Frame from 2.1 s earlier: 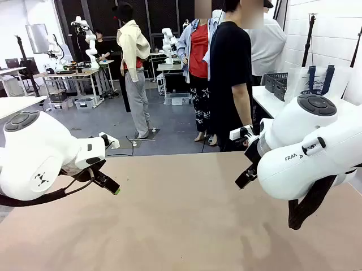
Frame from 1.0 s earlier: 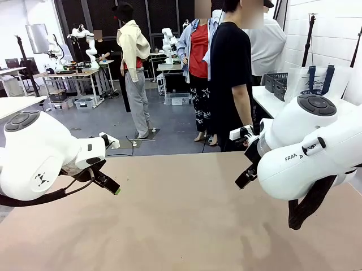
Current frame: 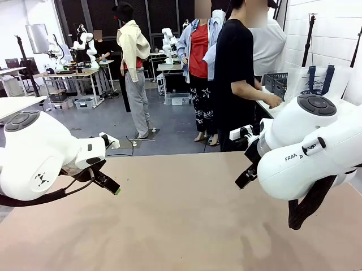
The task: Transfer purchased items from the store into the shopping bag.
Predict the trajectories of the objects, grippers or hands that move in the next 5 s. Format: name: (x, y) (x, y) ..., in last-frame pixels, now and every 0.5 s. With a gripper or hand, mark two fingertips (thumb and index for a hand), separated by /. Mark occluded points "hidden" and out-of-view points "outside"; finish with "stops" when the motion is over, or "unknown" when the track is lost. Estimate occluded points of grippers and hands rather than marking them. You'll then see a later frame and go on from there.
translucent tote bag with blue handles: (317, 86) (317, 86) (317, 86) (315, 84) (306, 79) (275, 78) (230, 100) (201, 129) (180, 158) (179, 171) (178, 172)
hand on the left: (281, 100)/(280, 106) (289, 98)/(289, 102) (290, 99)/(292, 103) (292, 95)/(293, 100) (286, 92)/(287, 97) (253, 90)/(255, 96) (211, 101)/(210, 108) (191, 112)/(189, 121) (177, 133)/(174, 143) (166, 155)/(162, 164) (167, 155)/(165, 164)
hand on the right: (261, 86)/(261, 91) (303, 66)/(309, 64) (303, 70)/(309, 71) (298, 69)/(305, 70) (293, 67)/(300, 69) outside outside (212, 159)/(211, 167) (205, 164)/(205, 174) (201, 172)/(204, 184) (201, 172)/(204, 187)
robot's left gripper: (117, 193)/(99, 182) (117, 193)/(99, 182) (117, 193)/(100, 182) (117, 193)/(100, 182) (117, 193)/(100, 182) (117, 193)/(100, 182) (117, 193)/(100, 182) (117, 193)/(100, 182) (118, 193)/(101, 183) (128, 186)/(112, 180) (127, 154)/(110, 151)
robot's right gripper: (257, 173)/(239, 186) (257, 173)/(239, 186) (257, 173)/(239, 186) (257, 173)/(239, 186) (257, 173)/(239, 186) (257, 173)/(239, 186) (257, 173)/(239, 186) (257, 173)/(239, 186) (257, 173)/(238, 187) (244, 174)/(224, 185) (243, 146)/(224, 154)

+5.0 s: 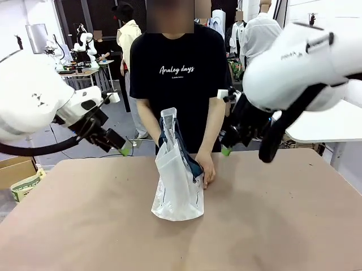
gray plastic basket: hidden hidden hidden (299, 89) (299, 89) (299, 89) (299, 89) (299, 89) (297, 89) (296, 89) (288, 81)
brown spiral notebook: hidden hidden hidden (298, 91) (298, 91) (298, 91) (298, 91) (298, 91) (296, 91) (295, 90) (289, 84)
hand on the left: (167, 155)/(165, 164) (166, 148)/(164, 157) (166, 140)/(163, 149) (165, 133)/(162, 141) (187, 138)/(185, 146) (209, 142)/(208, 150) (232, 147)/(231, 155) (248, 137)/(244, 143) (260, 117)/(255, 124) (272, 96)/(266, 106) (283, 84)/(279, 92)
hand on the right: (201, 172)/(204, 187) (211, 162)/(215, 174) (222, 152)/(226, 161) (232, 142)/(237, 148) (230, 132)/(234, 137) (228, 121)/(231, 126) (226, 110)/(227, 116) (271, 81)/(272, 88) (273, 80)/(275, 86) (275, 80)/(277, 85) (274, 73)/(278, 76)
robot's left gripper: (127, 154)/(110, 151) (141, 135)/(124, 133) (142, 135)/(125, 133) (151, 122)/(131, 125) (155, 123)/(135, 128) (157, 122)/(136, 128) (159, 119)/(138, 126) (159, 124)/(137, 131) (160, 126)/(138, 134) (164, 130)/(141, 138) (166, 135)/(143, 145)
robot's right gripper: (243, 146)/(224, 154) (227, 123)/(207, 130) (225, 122)/(205, 129) (212, 116)/(189, 119) (204, 110)/(180, 112) (205, 111)/(181, 113) (205, 119)/(181, 119) (197, 116)/(172, 115) (192, 117)/(167, 116) (194, 123)/(170, 122) (195, 126)/(171, 125)

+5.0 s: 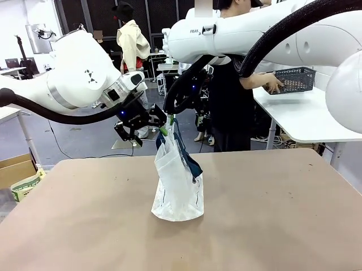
translucent tote bag with blue handles: (178, 172) (178, 172) (177, 171) (176, 169) (172, 161) (168, 155) (167, 157) (165, 160) (167, 161) stops
gray plastic basket: (288, 81) (281, 86) (277, 98) (274, 113) (273, 133) (273, 154) (279, 169) (279, 177) (279, 181) stops
brown spiral notebook: (289, 84) (282, 89) (277, 102) (273, 117) (271, 137) (270, 156) (274, 168) (275, 176) (275, 181) stops
stubby red screwdriver: hidden hidden hidden hidden hidden (268, 145) (271, 159) (271, 166) (271, 170) hidden hidden
roll of tape: hidden hidden hidden hidden hidden hidden hidden (256, 183) (255, 188) stops
hand on the left: (283, 84)/(279, 92) (273, 90)/(269, 98) (258, 96)/(256, 105) (245, 102)/(245, 113) (240, 113)/(239, 129) (238, 125)/(235, 143) (240, 136)/(238, 154) (240, 141)/(238, 158) (250, 133)/(247, 144) (267, 147)/(268, 157) (269, 154)/(270, 163)
hand on the right: (274, 73)/(278, 76) outside outside (248, 93)/(253, 96) (252, 108)/(254, 115) (257, 122)/(255, 133) (260, 132)/(255, 142) (261, 134)/(257, 145) (271, 123)/(269, 131) (277, 145)/(284, 153) (277, 157)/(286, 161)
robot's left gripper: (166, 135)/(143, 145) (166, 136)/(143, 146) (164, 140)/(150, 146) (160, 143)/(156, 144) (148, 146)/(147, 146) (123, 149)/(122, 149) (125, 154)/(124, 154) (131, 155)/(131, 155) (134, 156)/(134, 155) stops
robot's right gripper: (195, 126)/(171, 125) (195, 128)/(171, 126) (190, 130)/(176, 129) (183, 130)/(181, 130) (192, 126)/(192, 126) (220, 123)/(220, 123) (210, 118)/(209, 118) (197, 128)/(196, 128) (198, 128)/(198, 129) (202, 127)/(201, 128) (204, 128)/(204, 128)

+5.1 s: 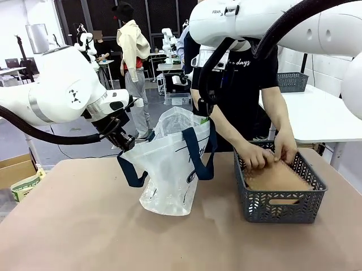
brown spiral notebook: (277, 180) (262, 162) (252, 148) (239, 136) (202, 106) (160, 82) (165, 103) (171, 145) (169, 169) (168, 176) (166, 178)
yellow tape measure: hidden hidden (273, 183) (273, 180) (274, 163) (274, 124) (260, 105) (252, 106) (243, 94) (190, 77) (153, 90)
black stapler: hidden (290, 182) (289, 182) (287, 182) (283, 171) (276, 136) (259, 116) (251, 117) (240, 105) (183, 89) (150, 105)
hand on the left: (270, 155)/(271, 164) (249, 139)/(252, 145) (235, 125)/(238, 135) (221, 116)/(223, 125) (190, 93)/(187, 99) (155, 68)/(148, 70) (156, 88)/(159, 86) (169, 119)/(168, 125) (171, 134)/(164, 144) (154, 113)/(151, 121) (143, 101)/(141, 108)
hand on the right: (277, 159)/(286, 163) (284, 169)/(295, 175) (265, 180)/(282, 187) (264, 178)/(282, 184) (267, 162)/(283, 170) (269, 122)/(279, 132) (257, 102)/(264, 111) (249, 103)/(256, 113) (240, 90)/(245, 101) (187, 72)/(190, 91) (149, 85)/(153, 102)
robot's left gripper: (133, 157)/(132, 157) (132, 156)/(132, 156) (132, 156)/(132, 156) (132, 156)/(132, 156) (132, 156)/(132, 156) (132, 156)/(132, 156) (132, 156)/(132, 156) (132, 156)/(132, 156) (134, 152)/(133, 152) (132, 149)/(132, 149) (127, 148)/(127, 147)

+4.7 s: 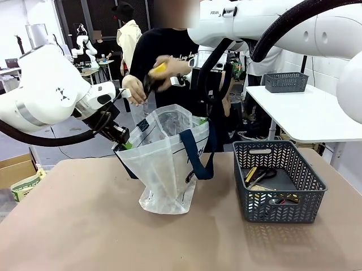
yellow tape measure: (158, 71) (150, 102) (164, 178) hidden hidden hidden hidden hidden hidden hidden hidden
black stapler: (150, 85) (150, 119) hidden hidden hidden hidden hidden hidden hidden hidden hidden
black-handled scissors: (262, 177) (262, 177) (262, 177) (262, 177) (262, 177) (262, 177) (262, 177) (262, 177) (262, 177) (262, 176) (261, 168)
bundle of pens: (284, 200) (284, 200) (284, 200) (284, 200) (284, 200) (283, 196) (286, 188) (280, 190) (283, 180) (283, 167) (291, 127)
white marker: hidden hidden hidden hidden hidden hidden hidden (254, 185) (251, 174) (249, 169) hidden
roll of tape: (259, 193) (259, 193) (259, 193) (259, 193) (259, 193) (259, 193) (260, 192) (266, 189) (273, 183) (277, 176) (284, 189)
hand on the left: (144, 97)/(143, 104) (143, 103)/(140, 111) (152, 107)/(149, 113) (206, 144)/(202, 149) (261, 180)/(254, 184) (273, 188)/(267, 193) (277, 183)/(273, 191) (271, 178)/(266, 187) (274, 175)/(270, 185) (272, 174)/(268, 184) (271, 166)/(266, 173)
hand on the right: (154, 67)/(158, 89) (146, 97)/(149, 111) (154, 127)/(159, 139) (208, 153)/(213, 163) (262, 179)/(267, 187) (269, 176)/(275, 185) (279, 176)/(287, 177) (272, 187)/(282, 190) (275, 176)/(285, 178) (275, 165)/(285, 170) (279, 134)/(291, 128)

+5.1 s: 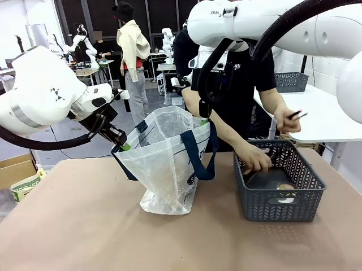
black-handled scissors: (261, 167) (229, 109) (144, 69) (140, 71) (144, 88) (143, 108) hidden hidden hidden hidden hidden
bundle of pens: (293, 118) (275, 89) (176, 83) (160, 107) (160, 138) (165, 172) stops
white marker: hidden hidden (153, 77) (146, 80) (151, 93) (154, 106) hidden hidden hidden hidden hidden
yellow utility knife: (247, 173) (249, 177) (249, 177) (249, 177) (249, 177) (249, 177) (249, 177) (249, 177) (249, 177) (257, 173) (260, 163)
roll of tape: (286, 193) (287, 193) (287, 193) (287, 193) (287, 193) (287, 193) (287, 193) (287, 193) (282, 188) (279, 182) (278, 176)
hand on the left: (270, 164)/(265, 171) (236, 108)/(236, 115) (152, 72)/(153, 80) (143, 72)/(144, 80) (148, 90)/(149, 99) (156, 117)/(149, 126) (181, 140)/(169, 148) (229, 155)/(218, 160) (254, 169)/(248, 178) (258, 171)/(252, 181) (262, 165)/(256, 172)
hand on the right: (280, 126)/(292, 117) (273, 88)/(276, 95) (179, 78)/(176, 86) (158, 104)/(157, 115) (156, 116)/(161, 128) (171, 77)/(172, 94) (201, 105)/(206, 111) (243, 153)/(255, 159) (271, 183)/(284, 187) (276, 180)/(285, 184) (281, 172)/(288, 178)

